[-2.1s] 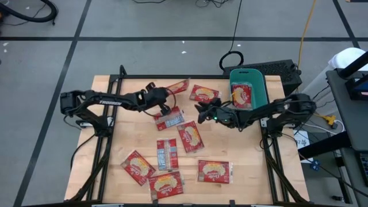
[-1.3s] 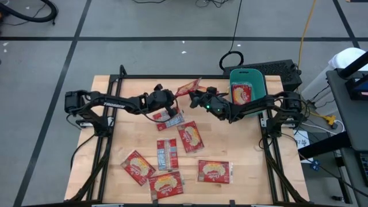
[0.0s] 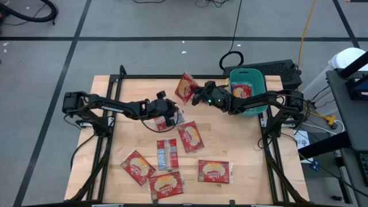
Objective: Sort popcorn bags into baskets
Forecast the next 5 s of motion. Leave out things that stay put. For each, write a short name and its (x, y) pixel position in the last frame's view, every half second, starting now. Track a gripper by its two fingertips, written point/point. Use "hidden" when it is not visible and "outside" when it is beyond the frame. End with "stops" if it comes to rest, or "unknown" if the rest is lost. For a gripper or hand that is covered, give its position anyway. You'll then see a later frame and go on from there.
red popcorn bag: (186, 88) (183, 108) (182, 110) (181, 106) (183, 102) (186, 104) (195, 100) (216, 81) (233, 78) (241, 84) (240, 90)
robot's left gripper: (176, 103)/(178, 108) (173, 104)/(176, 110) (177, 108)/(178, 112) (176, 103)/(177, 104) (179, 99)/(179, 100) (182, 102)/(182, 103) (181, 100)/(182, 106) (180, 102)/(181, 108) (180, 105)/(181, 111) stops
robot's right gripper: (191, 87)/(191, 86) (188, 104)/(188, 103) (186, 106)/(186, 105) (186, 108)/(188, 104) (185, 107)/(188, 100) (186, 104)/(187, 102) (195, 100)/(195, 100) (218, 79)/(218, 79) (235, 77)/(235, 77) (243, 84)/(243, 84) (240, 89)/(241, 89)

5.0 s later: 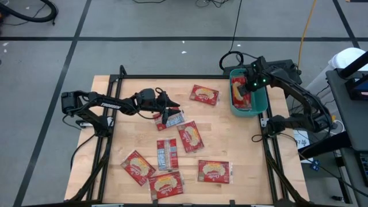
red popcorn bag: (169, 118) (169, 118) (169, 118) (169, 118) (169, 118) (169, 118) (171, 113) (174, 108) (172, 110) stops
robot's left gripper: (180, 106)/(181, 111) (180, 106)/(181, 111) (179, 107)/(180, 113) (170, 111)/(171, 116) (164, 120)/(165, 128) (161, 124)/(163, 132) (159, 125)/(160, 127) (165, 115)/(165, 115) stops
robot's right gripper: (240, 89)/(241, 89) (239, 86)/(244, 84) (230, 82)/(236, 78) (211, 105)/(212, 98) (204, 116)/(205, 109) (201, 117)/(201, 110) (193, 118)/(193, 110) (179, 117)/(181, 110) (175, 119)/(176, 111) (175, 114)/(176, 107) (174, 111)/(174, 109)

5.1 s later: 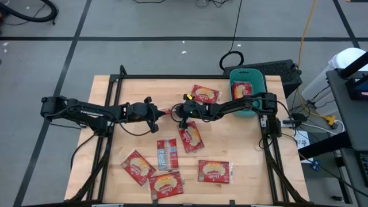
red popcorn bag: (172, 110) (172, 107) (179, 109) (182, 112) (180, 111) (175, 108) (172, 106) (170, 108) (169, 109) (175, 105) (196, 94)
robot's left gripper: (166, 113)/(166, 114) (159, 100)/(161, 105) (160, 105)/(161, 110) (168, 112)/(167, 121) (182, 114)/(181, 123) (180, 113)/(180, 115) (160, 105)/(160, 106) (158, 109)/(158, 110) (158, 110)/(159, 111) (160, 107)/(160, 109) (160, 94)/(164, 102)
robot's right gripper: (174, 110)/(174, 109) (177, 107)/(177, 107) (187, 107)/(187, 107) (189, 112)/(189, 112) (189, 113)/(189, 112) (186, 112)/(186, 110) (187, 107)/(191, 100) (168, 110)/(170, 101) (169, 111)/(170, 104) (176, 111)/(176, 110) (199, 98)/(199, 98)

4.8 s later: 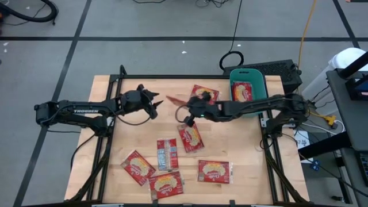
red popcorn bag: (179, 102) (220, 82) (233, 81) (243, 82) (242, 83) (241, 89) (241, 93) stops
robot's left gripper: (159, 94)/(163, 101) (161, 96)/(165, 103) (162, 97)/(165, 104) (162, 98)/(165, 104) (162, 98)/(165, 104) (163, 99)/(165, 105) (162, 99)/(165, 106) (164, 97)/(167, 103) (178, 95)/(180, 101) (186, 95)/(188, 103) (185, 93)/(187, 102)
robot's right gripper: (187, 105)/(187, 105) (226, 89)/(226, 89) (240, 86)/(240, 86) (245, 89)/(245, 89) (244, 92)/(244, 92) (243, 91)/(245, 92) (239, 89)/(244, 89) (216, 97)/(220, 93) (211, 103)/(215, 99) (211, 107)/(215, 102) (211, 107)/(215, 102)

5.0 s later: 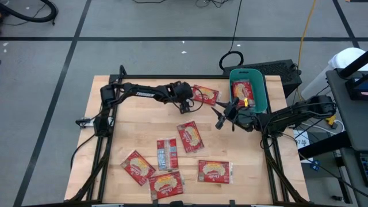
red popcorn bag: (205, 95) (205, 95) (205, 95) (196, 108) (192, 113) (191, 114) (192, 114) (192, 113) (193, 109) (193, 108) (189, 110)
robot's left gripper: (185, 93)/(187, 102) (190, 96)/(191, 102) (172, 97)/(174, 100) (169, 100)/(171, 103) (172, 114)/(172, 120) (176, 114)/(174, 123) (179, 116)/(177, 121) (176, 117)/(175, 119) (179, 109)/(179, 109) (180, 109)/(180, 109) (183, 113)/(183, 113)
robot's right gripper: (211, 107)/(215, 102) (210, 108)/(213, 103) (203, 97)/(205, 94) (198, 110)/(200, 107) (190, 116)/(191, 113) (189, 118)/(190, 115) (191, 119)/(192, 116) (189, 117)/(190, 113) (188, 120)/(190, 116) (190, 121)/(193, 113) (192, 111)/(195, 107)

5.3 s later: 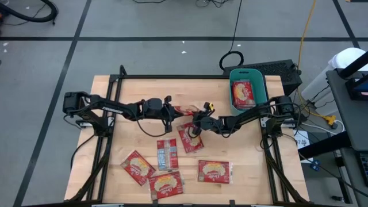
red popcorn bag: (187, 111) (188, 116) (184, 133) (183, 139) (185, 139) (182, 125) (178, 113) (177, 111) (179, 115) stops
robot's left gripper: (183, 115)/(183, 116) (174, 112)/(174, 117) (174, 121)/(173, 126) (181, 112)/(179, 122) (186, 127)/(182, 132) (181, 115)/(181, 116) (169, 97)/(169, 98) (175, 105)/(174, 106) (175, 106)/(175, 107) stops
robot's right gripper: (191, 113)/(191, 112) (191, 118)/(191, 117) (188, 132)/(188, 132) (187, 140)/(187, 140) (188, 137)/(188, 137) (188, 130)/(187, 127) (190, 118)/(193, 111) (185, 117)/(189, 113) (190, 111)/(194, 107) (186, 115)/(189, 111) (187, 117)/(189, 113)

